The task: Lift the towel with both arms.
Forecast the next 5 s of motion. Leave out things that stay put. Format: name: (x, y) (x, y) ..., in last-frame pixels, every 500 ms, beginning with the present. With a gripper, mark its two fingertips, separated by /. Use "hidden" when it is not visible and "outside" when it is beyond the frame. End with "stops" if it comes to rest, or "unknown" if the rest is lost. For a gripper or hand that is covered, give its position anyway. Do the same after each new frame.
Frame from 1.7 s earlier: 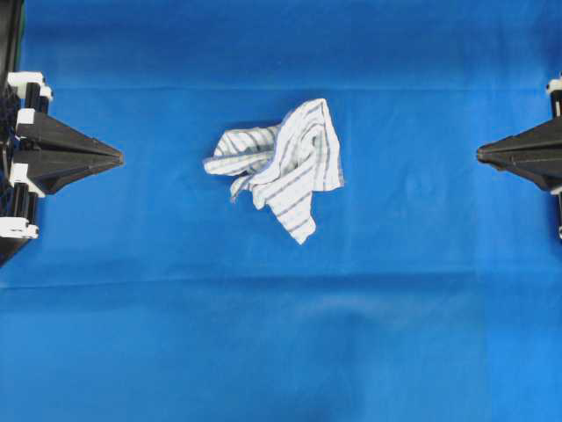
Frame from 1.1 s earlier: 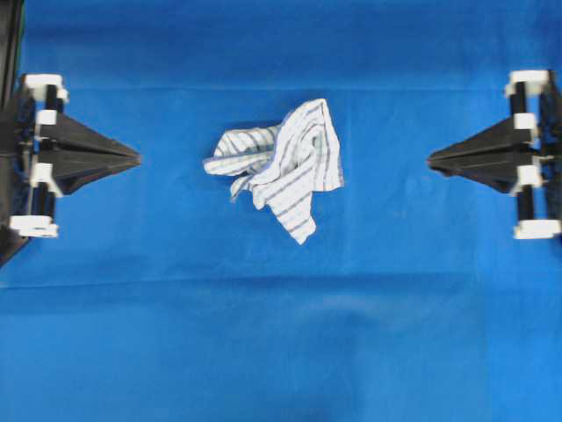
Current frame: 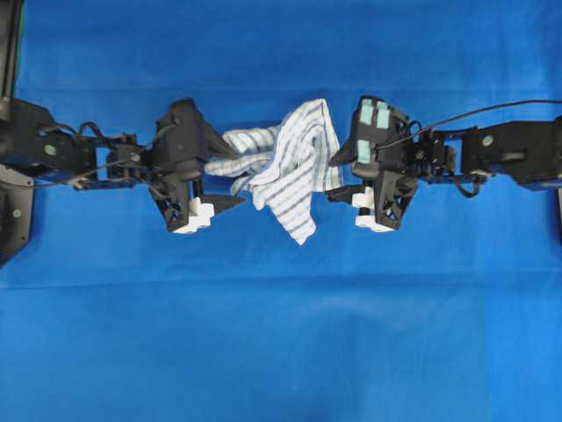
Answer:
white towel with blue stripes: (281, 167) (277, 166) (274, 166) (266, 139) (264, 108) (270, 95) (289, 123) (316, 179) (327, 200) stops
robot's left gripper: (241, 151)/(247, 204) (244, 159)/(249, 186) (244, 166)/(245, 172) (229, 132)/(230, 139) (201, 78)/(202, 87) (205, 56)/(206, 66) (201, 19)/(207, 110) (229, 75)/(232, 157) (297, 161)/(296, 228) (315, 213)/(311, 271) (323, 224)/(319, 278)
robot's right gripper: (326, 202)/(332, 154) (317, 195)/(324, 154) (321, 175)/(324, 159) (332, 142)/(336, 123) (369, 83)/(373, 58) (377, 79)/(380, 51) (374, 112)/(382, 20) (376, 142)/(382, 63) (390, 208)/(393, 147) (390, 230)/(393, 178) (384, 237)/(387, 188)

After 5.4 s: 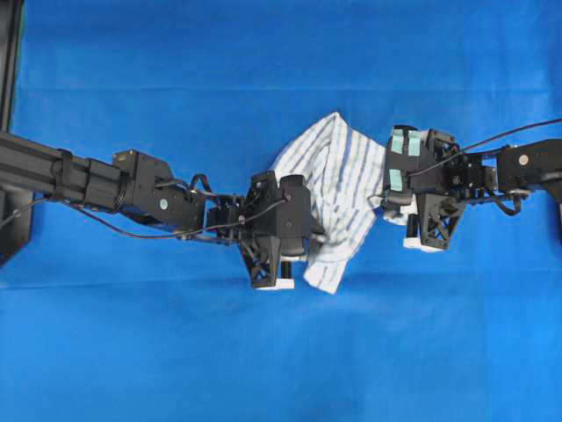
white towel with blue stripes: (328, 200) (332, 197) (308, 192) (271, 155) (261, 127) (268, 146) (263, 183) (257, 217) (257, 217) (257, 217) (259, 210)
robot's left gripper: (318, 241)/(317, 254) (310, 230)/(310, 235) (268, 187)/(268, 192) (197, 122)/(197, 128) (171, 99)/(171, 105) (172, 67)/(171, 128) (173, 69)/(170, 158) (231, 179)/(222, 250) (248, 238)/(240, 299) (254, 271)/(244, 326) (252, 283)/(248, 309)
robot's right gripper: (383, 214)/(385, 197) (378, 206)/(379, 189) (370, 168)/(372, 147) (364, 126)/(367, 101) (368, 91)/(372, 62) (358, 116)/(364, 53) (354, 129)/(363, 44) (343, 206)/(344, 137) (342, 247)/(341, 190) (337, 270)/(335, 218) (336, 262)/(335, 230)

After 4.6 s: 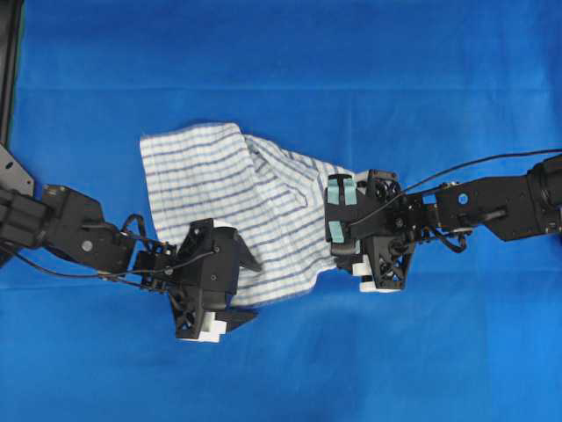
white towel with blue stripes: (257, 217) (259, 208) (261, 199) (263, 189) (255, 116) (252, 123) (289, 199) stops
robot's left gripper: (255, 275)/(246, 329) (247, 290)/(246, 301) (231, 256)/(230, 261) (191, 163)/(191, 169) (153, 75)/(153, 82) (150, 61)/(150, 69) outside/(140, 100) (173, 77)/(173, 161) (212, 154)/(208, 224) (236, 195)/(232, 253) (243, 214)/(242, 248)
robot's right gripper: (338, 271)/(336, 220) (335, 256)/(335, 238) (338, 237)/(338, 218) (362, 169)/(363, 144) (379, 95)/(382, 63) (382, 89)/(384, 56) (371, 97)/(384, 5) (368, 131)/(380, 51) (361, 186)/(371, 124) (352, 224)/(362, 172) (348, 228)/(355, 190)

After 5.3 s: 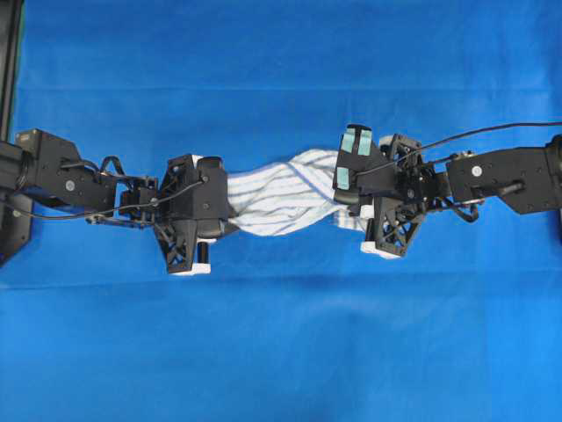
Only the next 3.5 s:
white towel with blue stripes: (289, 195) (288, 181) (270, 118) (261, 89) (267, 121) (268, 160) stops
robot's left gripper: (241, 227)/(241, 235) (243, 193)/(243, 202) (233, 128)/(233, 139) (226, 74)/(226, 88) (227, 34)/(225, 126) (224, 28)/(222, 132) (229, 83)/(226, 168) (211, 128)/(210, 197)
robot's right gripper: (350, 215)/(353, 198) (330, 180)/(334, 160) (313, 98)/(318, 71) (304, 47)/(310, 13) (301, 73)/outside (299, 75)/outside (307, 126)/(320, 45) (331, 181)/(341, 117)

